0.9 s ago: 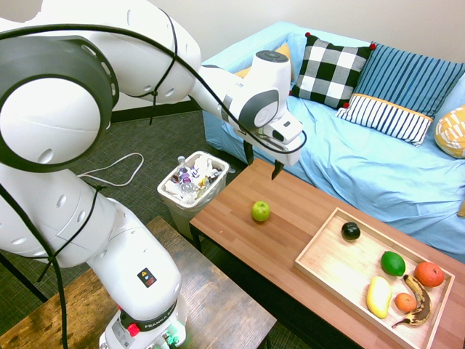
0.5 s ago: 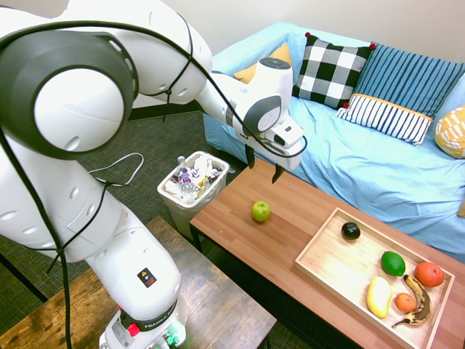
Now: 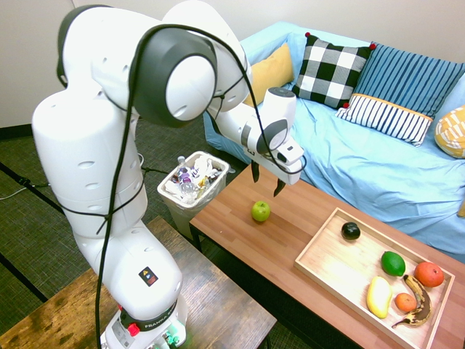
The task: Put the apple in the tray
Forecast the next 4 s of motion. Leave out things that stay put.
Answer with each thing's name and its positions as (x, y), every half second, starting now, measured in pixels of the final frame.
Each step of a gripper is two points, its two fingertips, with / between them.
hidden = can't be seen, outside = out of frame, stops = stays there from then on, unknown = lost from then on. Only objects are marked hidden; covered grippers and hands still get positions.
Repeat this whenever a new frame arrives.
green apple: (261, 212) (261, 212) (261, 212) (261, 211) (262, 207) (283, 199) (339, 226) (356, 253) (354, 262)
gripper: (276, 192)/(259, 179) (274, 202)/(258, 190) (271, 214)/(256, 202) (268, 219)/(254, 207) (266, 215)/(254, 205) (287, 197)/(275, 187) (341, 230)/(329, 215) (360, 263)/(350, 246) (357, 270)/(348, 253)

